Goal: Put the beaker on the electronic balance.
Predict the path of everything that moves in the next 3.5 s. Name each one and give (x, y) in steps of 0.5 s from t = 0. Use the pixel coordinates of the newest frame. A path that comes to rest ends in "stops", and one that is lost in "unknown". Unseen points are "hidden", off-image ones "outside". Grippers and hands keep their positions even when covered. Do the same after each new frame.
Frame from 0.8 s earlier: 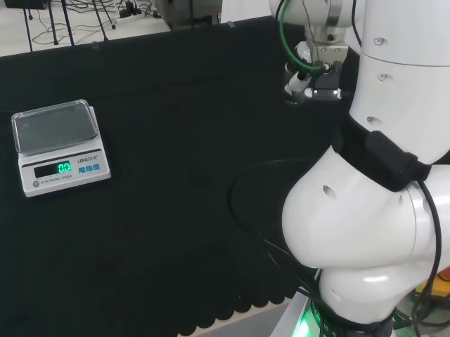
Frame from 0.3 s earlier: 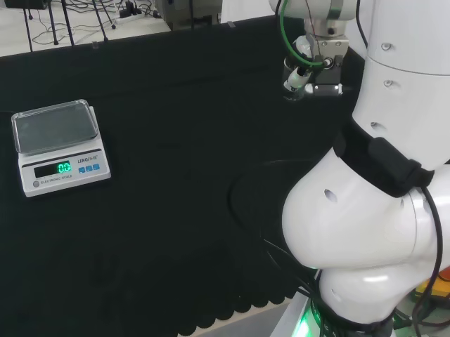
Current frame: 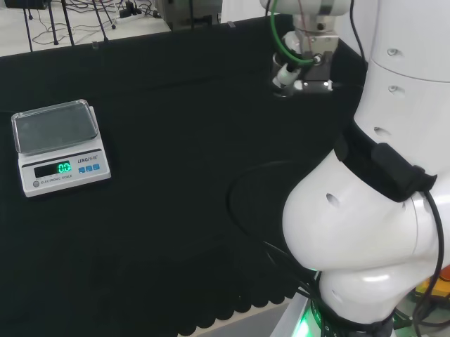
clear glass beaker: (285, 75) (221, 72) (157, 70) (98, 82) (65, 98) (62, 104) (58, 111) (56, 114)
robot's hand: (279, 77) (217, 74) (151, 73) (91, 84) (56, 100) (47, 113) (45, 116) (44, 115)

